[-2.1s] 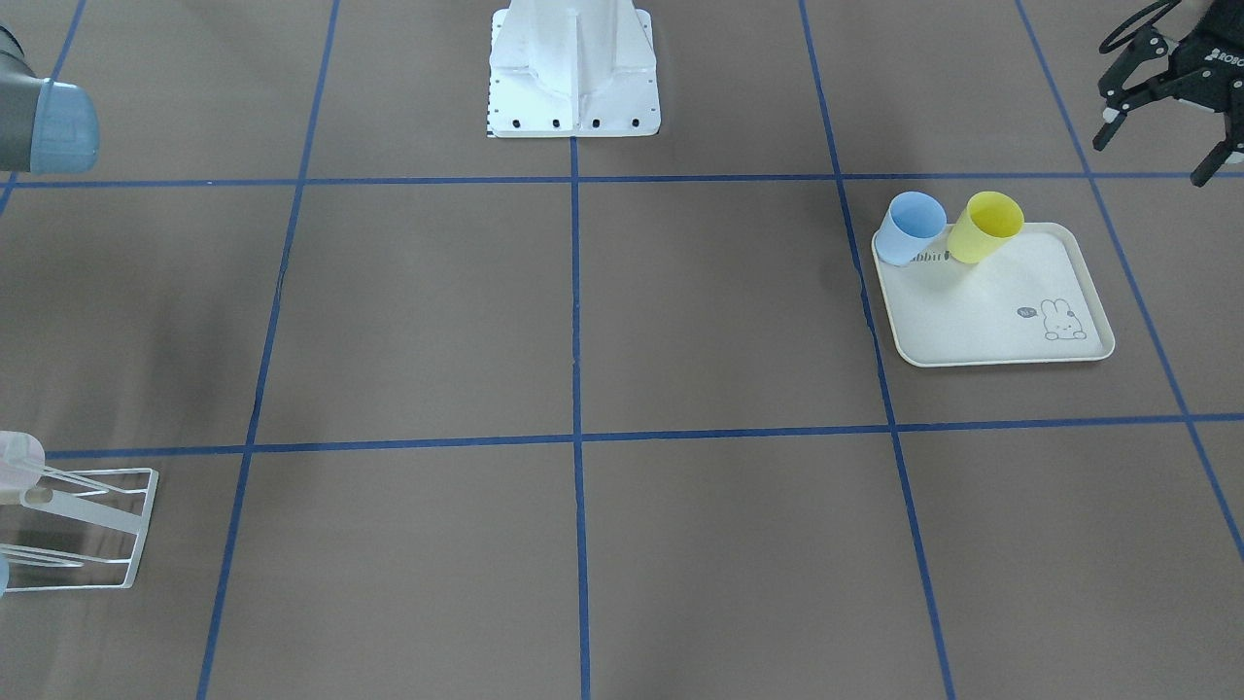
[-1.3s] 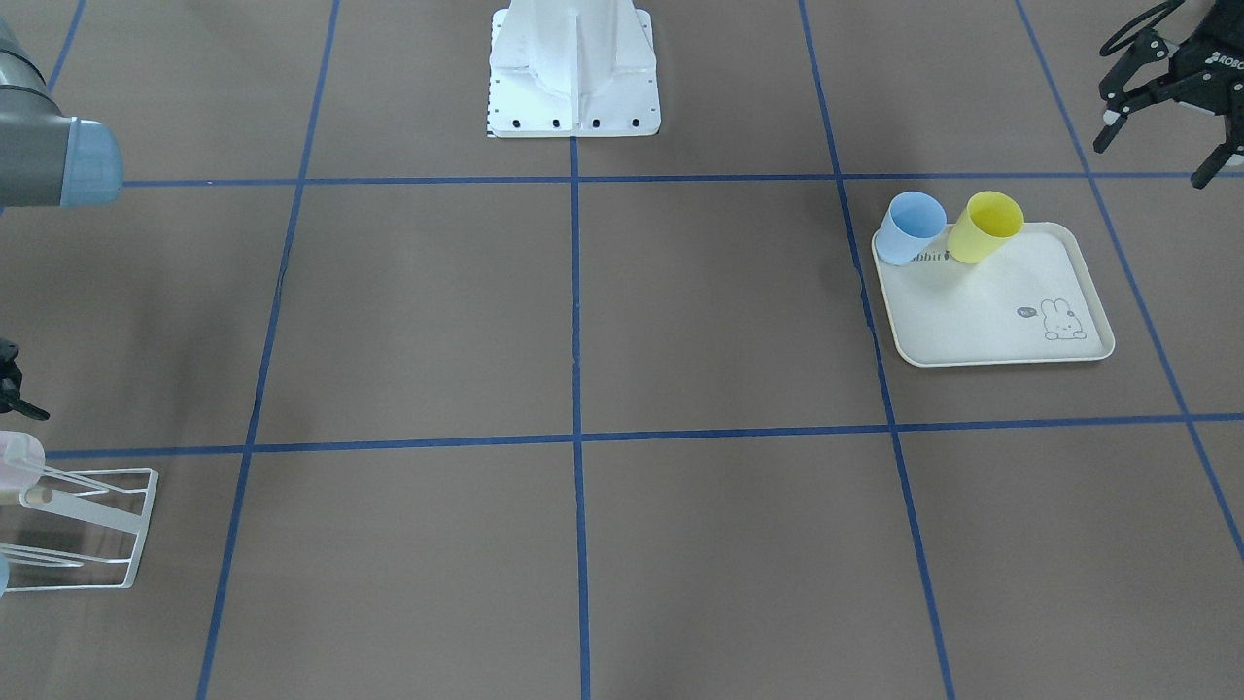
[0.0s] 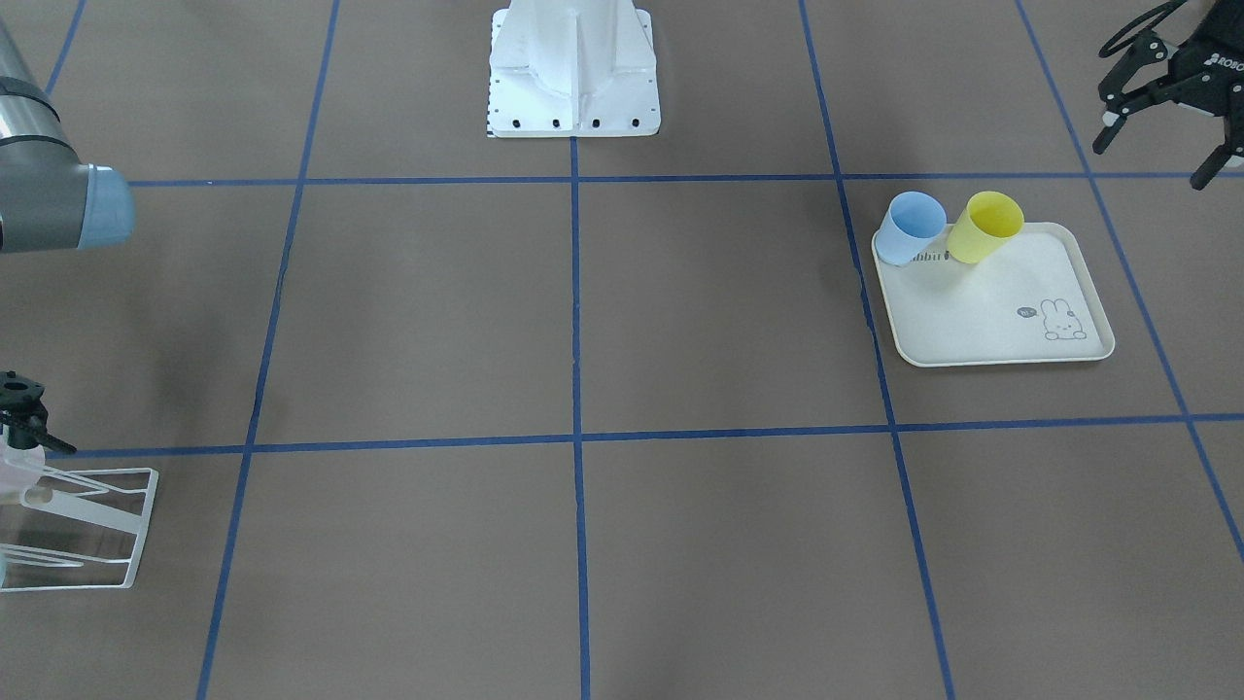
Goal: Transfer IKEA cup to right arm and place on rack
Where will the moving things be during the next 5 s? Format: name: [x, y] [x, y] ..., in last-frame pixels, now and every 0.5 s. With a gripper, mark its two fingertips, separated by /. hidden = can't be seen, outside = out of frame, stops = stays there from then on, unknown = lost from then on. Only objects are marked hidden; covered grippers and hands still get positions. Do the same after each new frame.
white cup: hidden hidden [5, 570] [16, 570] [26, 570] stops
robot's left gripper: [1192, 185]/[1101, 152] [1192, 187]/[1101, 154] [1192, 190]/[1102, 158] [1191, 190]/[1101, 159] [1191, 192]/[1102, 161] [1203, 196]/[1111, 168] [1214, 192]/[1123, 169] [1150, 224]/[1072, 204] [1061, 242]/[997, 224] [1074, 219]/[1016, 206] [1055, 226]/[1007, 214]
robot's right gripper: outside outside outside outside outside [8, 486]/outside [171, 371]/[76, 428] [300, 298]/[222, 356] [325, 286]/[249, 343] stops

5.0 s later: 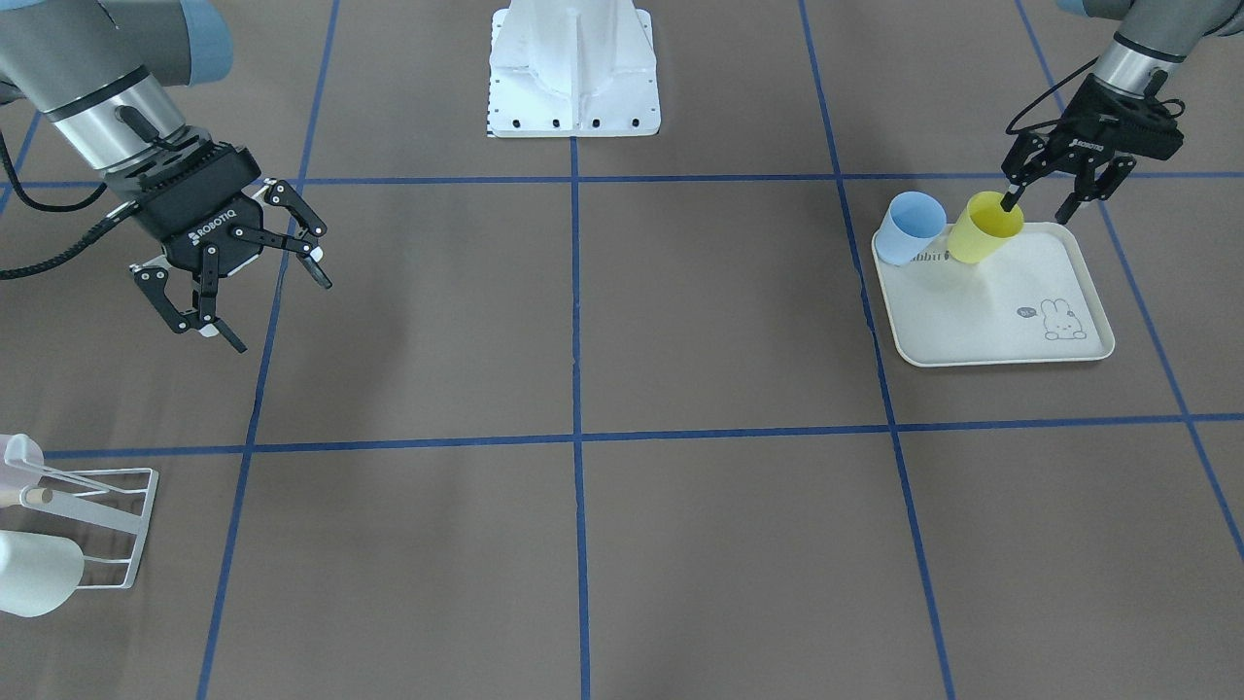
yellow cup: [984, 227] [982, 227] [982, 226] [983, 222] [964, 179] [885, 149] [787, 124] [730, 115] [685, 110] [662, 117] [659, 136]
robot's left gripper: [1056, 225]/[1007, 214] [1036, 235]/[1012, 229] [1024, 233]/[1014, 231] [1020, 226]/[1019, 226] [1012, 188]/[1011, 188] [943, 151]/[943, 150] [838, 138]/[837, 137] [741, 132]/[740, 131] [705, 130]/[705, 129] [699, 135]/[698, 134] [699, 157]/[698, 156]
robot's right gripper: [321, 288]/[245, 344] [320, 288]/[244, 345] [320, 288]/[244, 344] [348, 281]/[280, 340] [471, 248]/[422, 311] [560, 209]/[525, 268] [607, 181]/[582, 240] [636, 150]/[616, 209] [640, 145]/[620, 204] [642, 137]/[624, 196] [643, 133]/[625, 192]

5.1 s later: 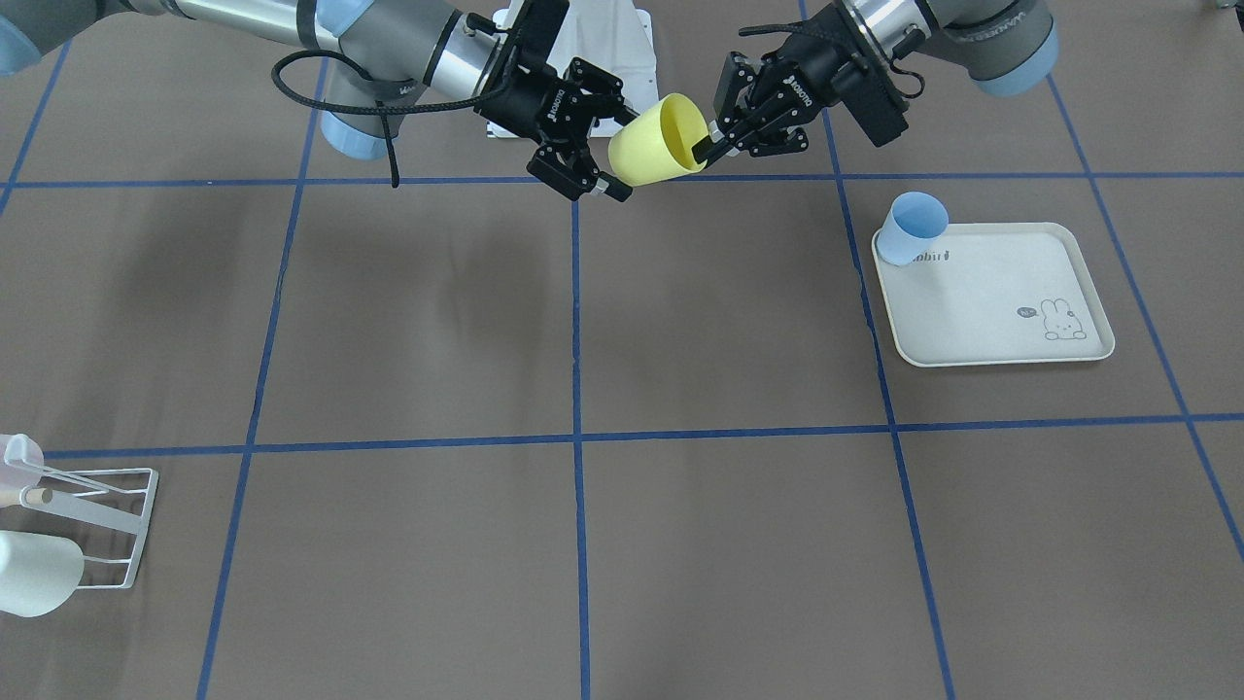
yellow cup: [659, 140] [659, 141] [649, 152] [617, 187] [585, 221] [448, 263] [263, 304] [78, 346] [10, 374] [10, 394] [10, 414]
robot's left gripper: [699, 160]/[698, 159] [700, 164]/[699, 163] [707, 170]/[691, 155] [761, 193]/[710, 149] [893, 205]/[824, 170] [1112, 203]/[1024, 176] [1203, 197]/[1107, 172] [1198, 194]/[1103, 167] stops
robot's right gripper: [643, 133]/[625, 192] [645, 136]/[629, 189] [647, 144]/[634, 186] [640, 156]/[626, 198] [589, 207]/[565, 246] [431, 242]/[401, 276] [189, 272]/[164, 309] outside outside outside outside

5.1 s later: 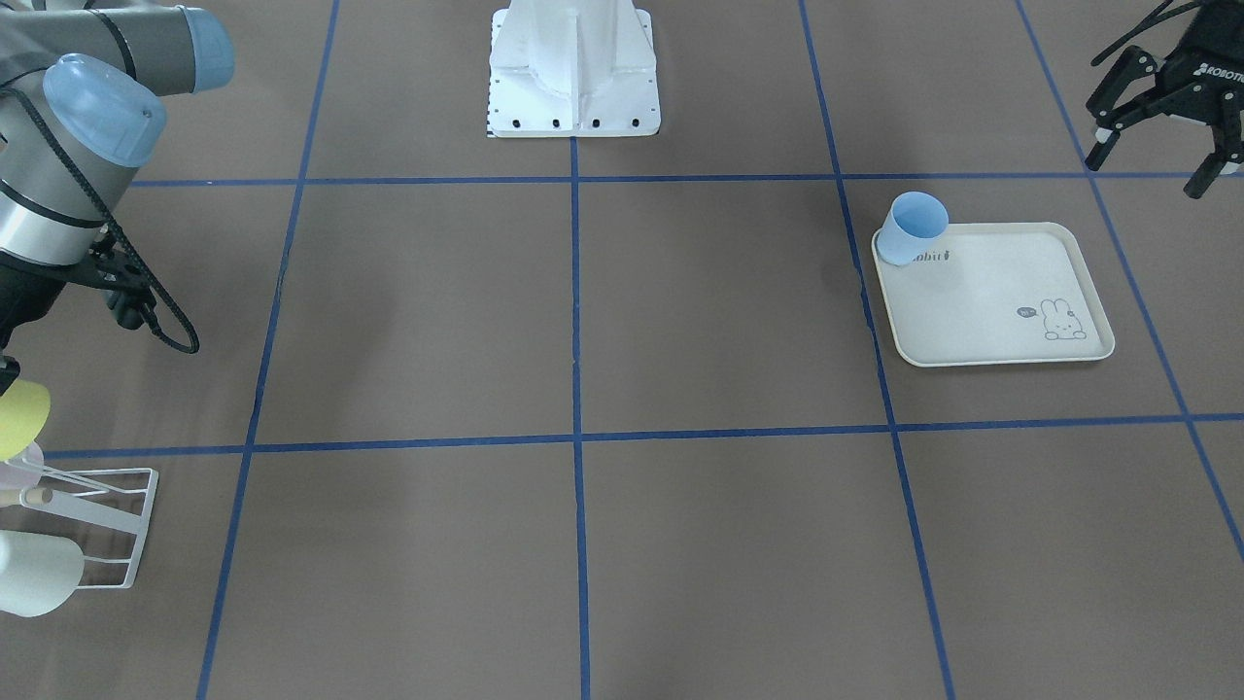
yellow cup: [10, 418] [10, 420] [22, 430] [37, 441] [46, 451] [45, 456] stops
robot's left gripper: [1188, 195]/[1095, 169] [1188, 195]/[1095, 170] [1188, 195]/[1095, 170] [1189, 195]/[1096, 170] [1188, 195]/[1096, 170] [1188, 198]/[1096, 173] [1167, 207]/[1078, 183] [1072, 232]/[997, 211] [1005, 238]/[938, 223] [991, 226]/[927, 215] [959, 219]/[910, 212]
robot's right gripper: outside outside outside outside outside outside [73, 376]/[71, 427] [225, 340]/[180, 387] [348, 269]/[285, 318] [382, 237]/[325, 290] [383, 238]/[325, 290]

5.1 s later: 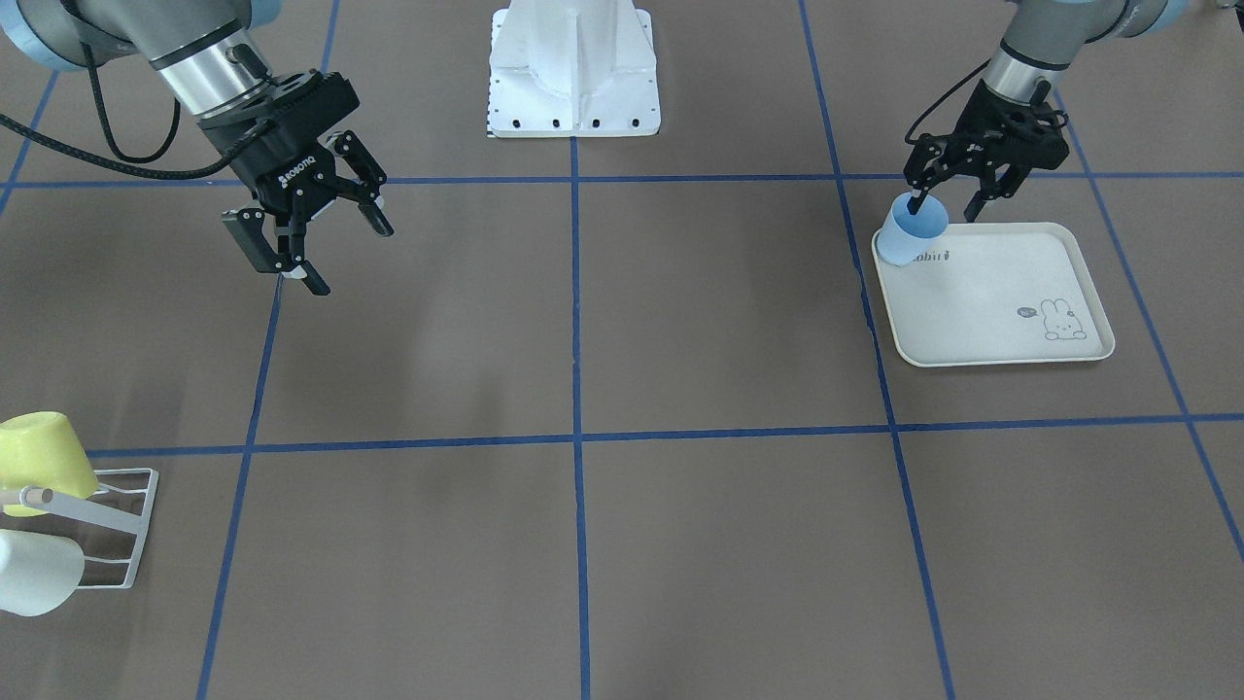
light blue cup: [910, 227] [918, 228] [924, 229] [849, 170] [743, 123] [644, 87] [596, 94] [579, 103] [571, 112] [564, 128] [556, 150]
robot's left gripper: [951, 220]/[912, 214] [938, 221]/[936, 221] [976, 219]/[974, 219] [894, 174]/[892, 173] [767, 129]/[766, 128] [661, 101]/[659, 99] [627, 112]/[625, 110] [614, 127]/[612, 126] [608, 135]/[606, 134] [606, 133]/[604, 132] [617, 141]/[596, 122]
robot's right gripper: [383, 238]/[326, 290] [384, 238]/[327, 291] [413, 227]/[364, 281] [492, 192]/[461, 249] [529, 152]/[512, 207] [549, 129]/[536, 183] [557, 121]/[544, 176] [558, 114]/[546, 170] [560, 110]/[549, 166] [564, 121]/[555, 163] [559, 131]/[550, 171]

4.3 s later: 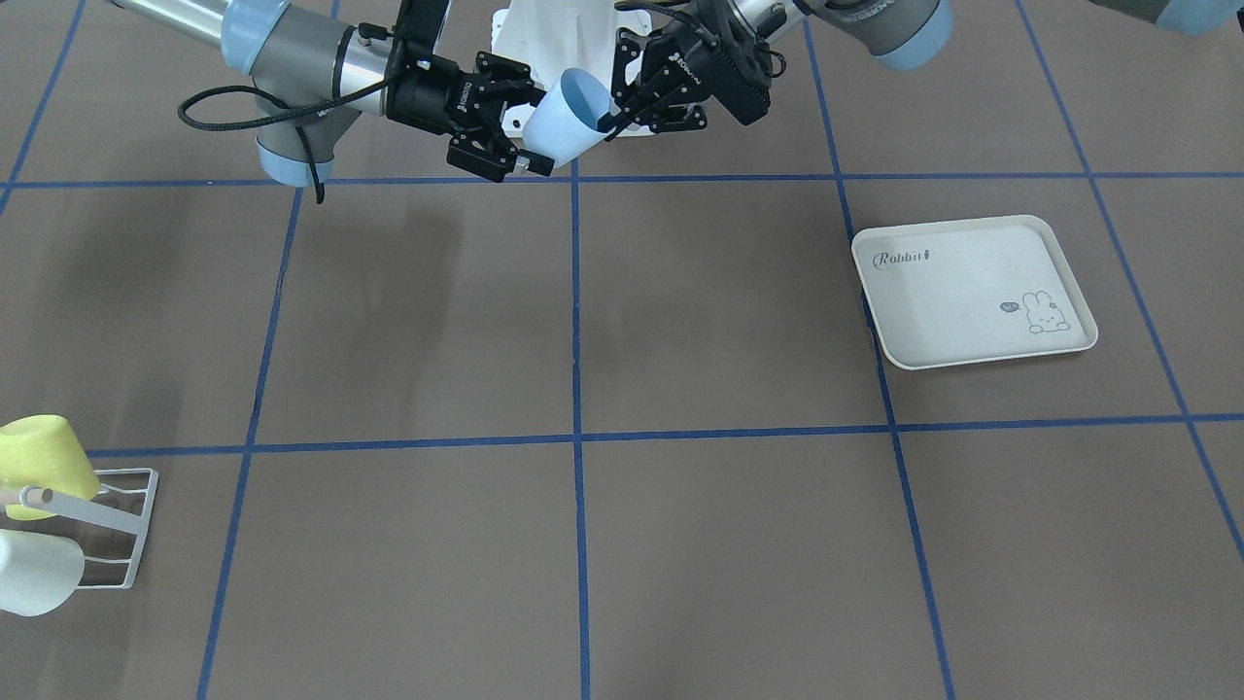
light blue cup: [568, 117] [560, 139] [552, 161] [456, 218] [330, 286] hidden hidden hidden hidden hidden hidden
robot's left gripper: [606, 134]/[605, 133] [608, 135]/[599, 127] [646, 158]/[602, 122] [762, 180]/[694, 144] [947, 178]/[871, 149] [1098, 176]/[1010, 151] [1111, 172]/[1023, 145] stops
robot's right gripper: [561, 110]/[550, 165] [562, 125]/[554, 165] [552, 148]/[542, 188] [483, 245]/[460, 285] [317, 277]/[284, 313] outside outside outside outside outside outside

